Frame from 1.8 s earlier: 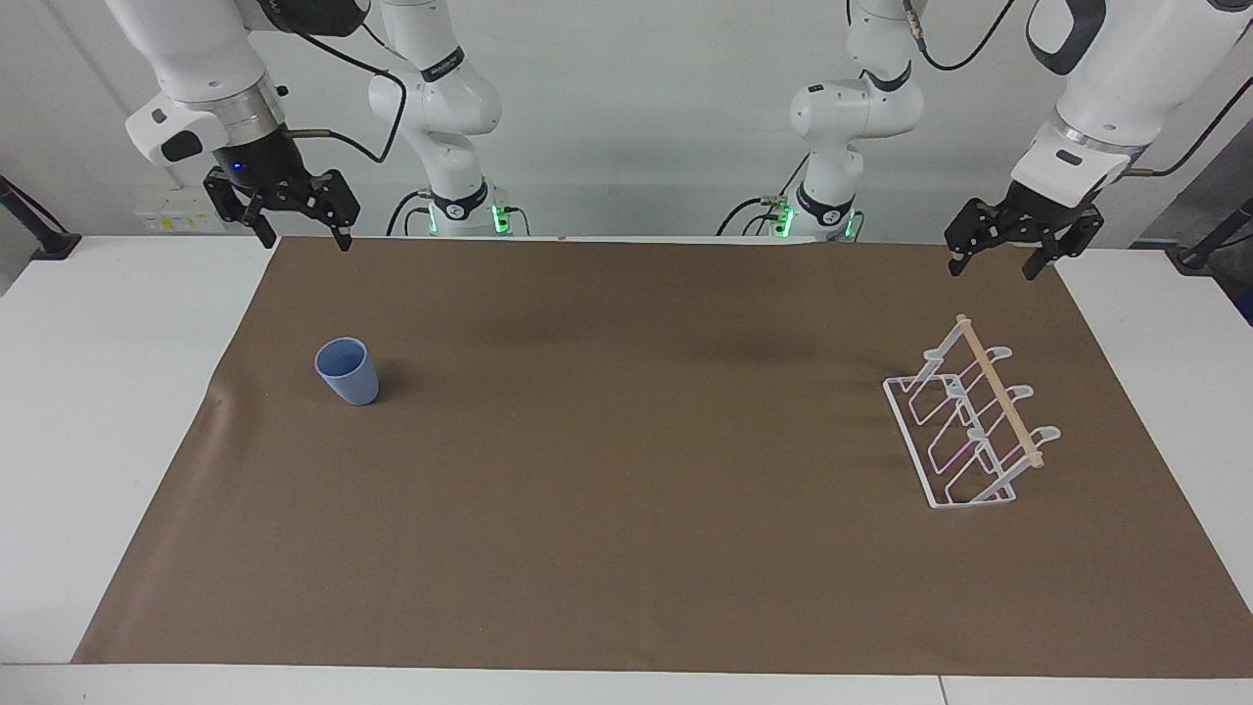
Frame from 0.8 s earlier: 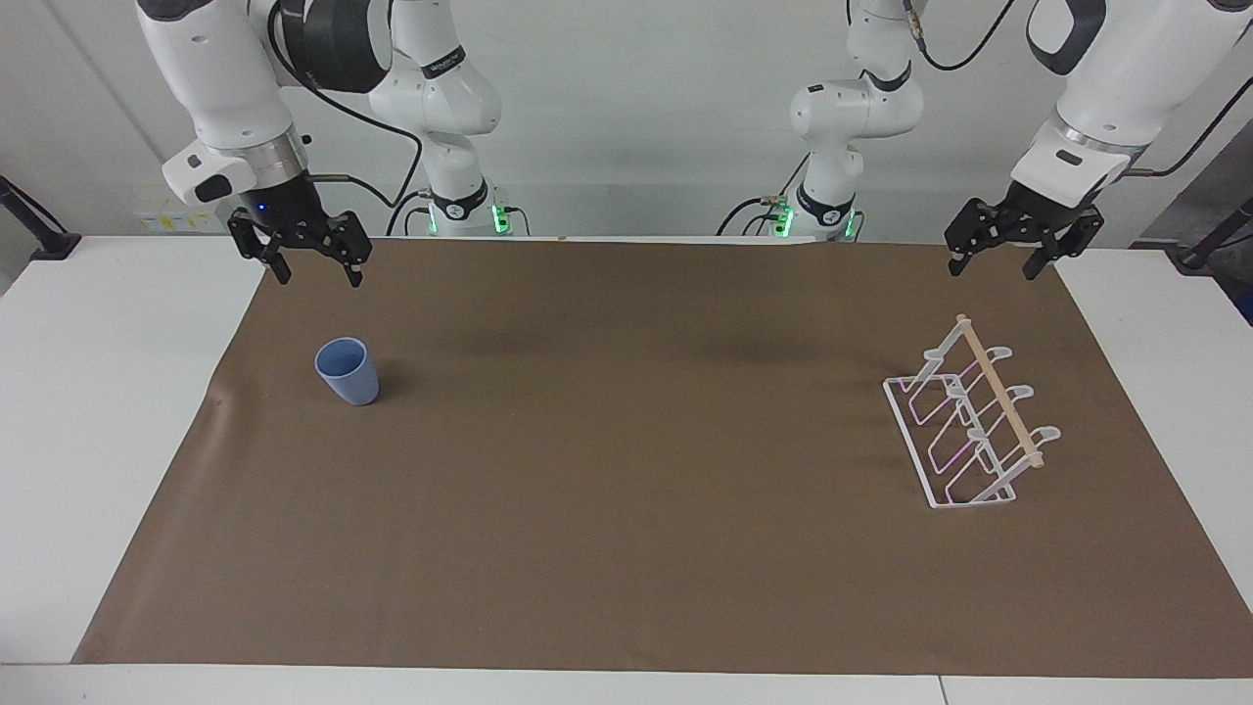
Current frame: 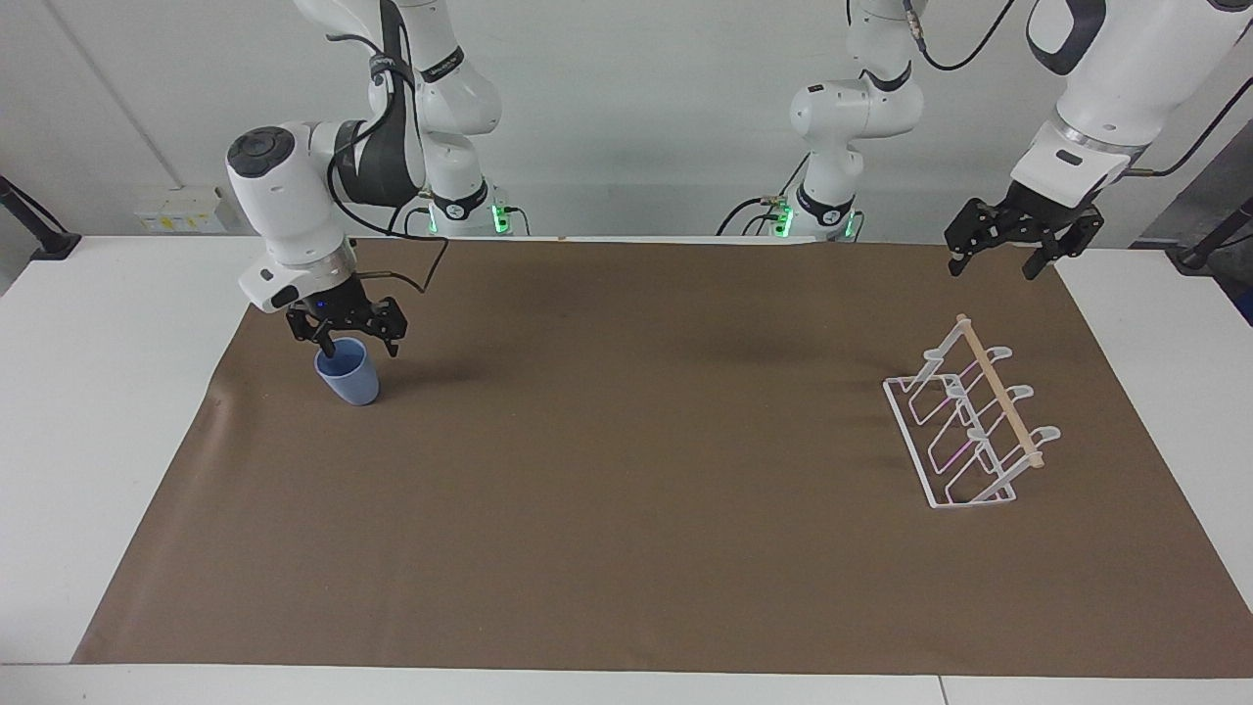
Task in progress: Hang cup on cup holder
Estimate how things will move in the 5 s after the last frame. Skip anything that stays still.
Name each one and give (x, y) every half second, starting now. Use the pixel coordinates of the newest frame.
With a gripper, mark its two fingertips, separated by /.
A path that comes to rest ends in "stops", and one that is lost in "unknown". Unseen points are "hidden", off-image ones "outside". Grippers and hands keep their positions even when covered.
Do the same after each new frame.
blue plastic cup: (347, 370) (347, 370) (347, 370) (354, 377) (357, 384) (524, 343) (655, 301) (760, 238) (815, 206) stops
robot's left gripper: (960, 269)/(1029, 271) (960, 269)/(1029, 271) (960, 269)/(1029, 271) (960, 269)/(1029, 271) (960, 269)/(1029, 271) (964, 269)/(1033, 271) (938, 273)/(997, 270) (905, 278)/(926, 254) (923, 280)/(906, 239) (898, 257)/(888, 212) (879, 244)/(871, 197)
robot's right gripper: (335, 355)/(393, 354) (349, 365)/(405, 361) (359, 363)/(408, 360) (376, 368)/(382, 368) (387, 369)/(390, 368) (563, 325)/(565, 323) (697, 253)/(699, 251) (787, 188)/(789, 185) (809, 173)/(811, 170) stops

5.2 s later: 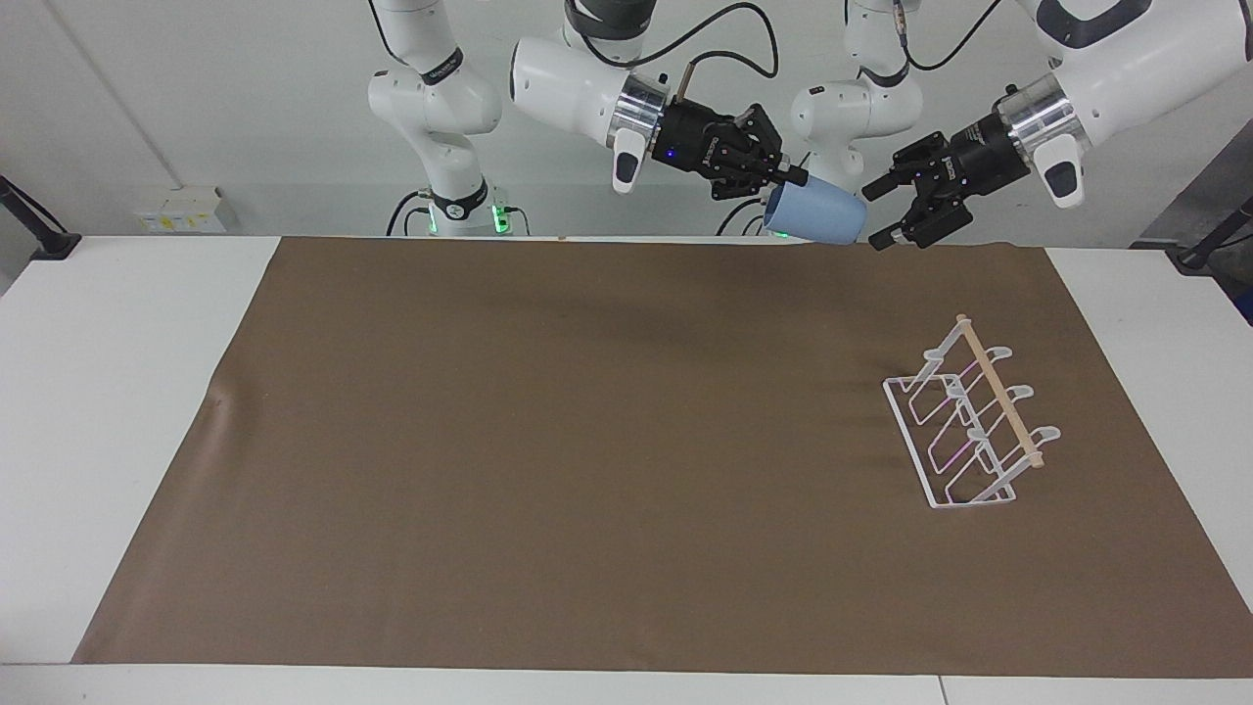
blue plastic cup: (814, 211) (814, 211) (811, 211) (812, 211) (819, 214) (834, 220) (876, 246) (906, 265) (953, 292) (1008, 361) (1004, 396)
robot's left gripper: (860, 240)/(855, 193) (849, 231)/(845, 185) (827, 238)/(823, 192) (831, 233)/(826, 197) (831, 233)/(826, 198) (845, 235)/(838, 200) (898, 265)/(893, 230) (922, 278)/(928, 248) (985, 312)/(1006, 284) (1009, 378)/(1034, 349) (1009, 407)/(1034, 377)
robot's right gripper: (807, 182)/(809, 180) (806, 184)/(808, 181) (806, 186)/(808, 183) (807, 184)/(809, 182) (806, 186)/(809, 182) (781, 209)/(809, 167) (753, 234)/(796, 182) (674, 295)/(728, 250) (564, 329)/(621, 289) (417, 326)/(486, 304) (345, 290)/(418, 283)

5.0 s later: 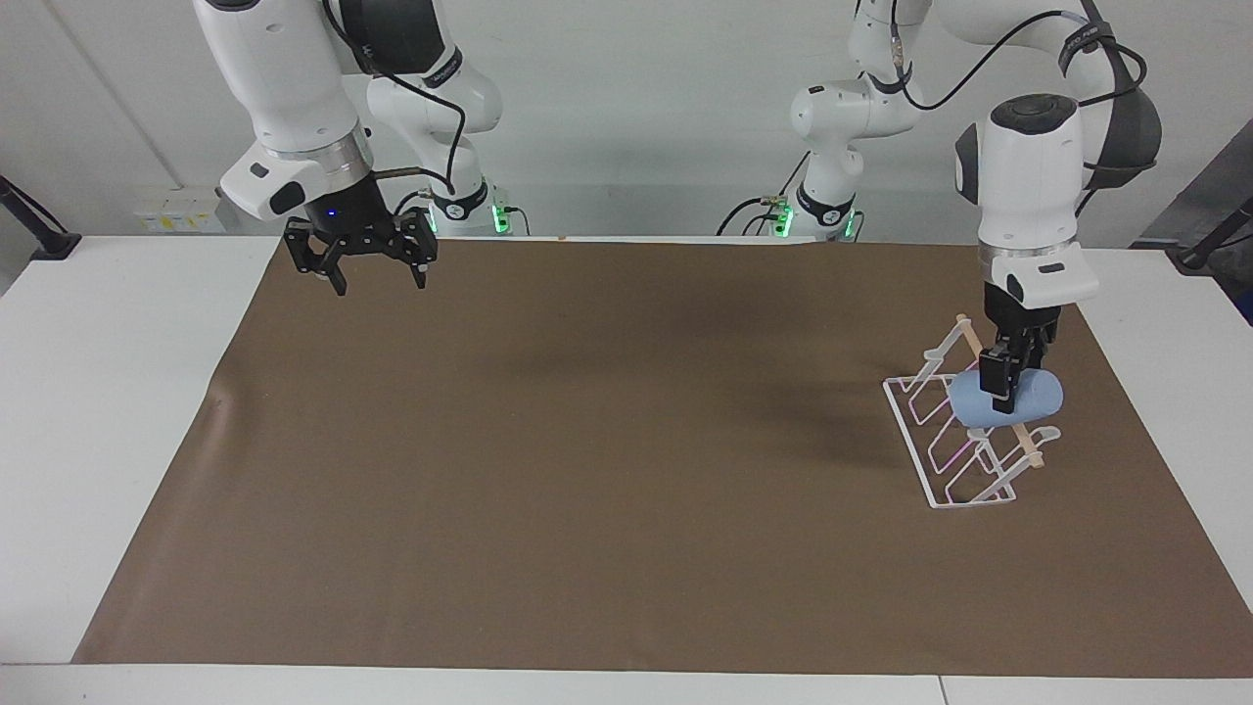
blue plastic cup: (1004, 396) (999, 405) (1003, 408) (1012, 416) (1001, 426) (989, 430) (950, 452) stops
robot's left gripper: (1009, 407)/(1034, 377) (1002, 417)/(1028, 387) (1007, 419)/(1031, 388) (1021, 427)/(1044, 395) (1003, 438)/(1024, 407) (981, 441)/(1008, 405) (989, 437)/(1016, 398) (1008, 377)/(1035, 339) (983, 323)/(1025, 295) (981, 291)/(1043, 275) (972, 264)/(1044, 262)
robot's right gripper: (345, 290)/(418, 283) (259, 271)/(333, 273) (258, 284)/(327, 285) (273, 282)/(342, 281) (277, 283)/(345, 282) (268, 281)/(336, 281) stops

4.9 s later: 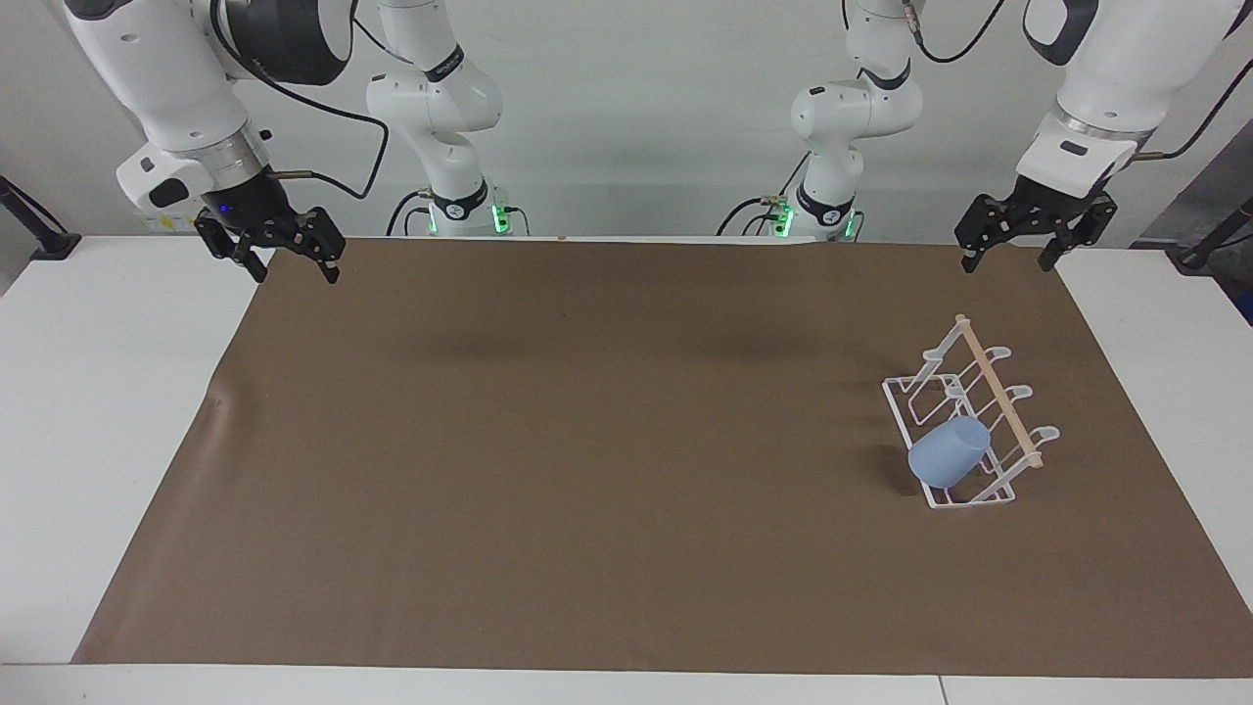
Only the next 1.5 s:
robot's left gripper: (975, 268)/(1046, 264) (966, 255)/(1038, 255) (956, 259)/(1023, 255) (952, 254)/(1019, 252)

